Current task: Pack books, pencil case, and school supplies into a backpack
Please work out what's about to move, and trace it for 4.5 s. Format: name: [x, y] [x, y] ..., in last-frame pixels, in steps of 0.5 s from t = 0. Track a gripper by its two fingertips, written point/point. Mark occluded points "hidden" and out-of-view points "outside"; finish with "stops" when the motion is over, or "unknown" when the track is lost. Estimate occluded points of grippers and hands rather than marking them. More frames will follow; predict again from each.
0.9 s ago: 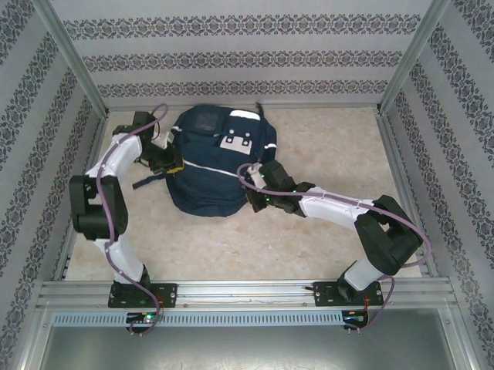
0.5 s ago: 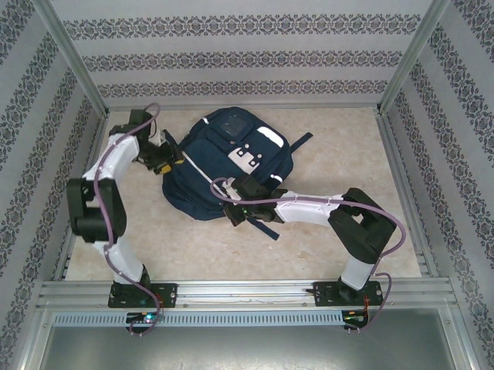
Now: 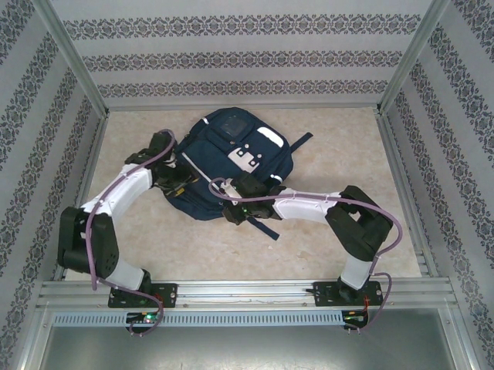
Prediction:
left gripper: [194, 175]/[193, 181] [198, 179]/[194, 186] [199, 180]/[195, 187] [204, 174]/[203, 181] [202, 171]/[203, 180] [195, 155]/[198, 170] [175, 178]/[177, 195] [170, 180]/[172, 197] [172, 177]/[174, 194] [177, 178]/[178, 196]
right gripper: [224, 210]/[231, 221] [220, 210]/[225, 220] [224, 209]/[232, 221] [234, 199]/[240, 211] [244, 189]/[248, 202] [270, 161]/[270, 176] [308, 172]/[309, 188] [317, 178]/[317, 194] [318, 177]/[317, 193] [317, 171]/[316, 187]

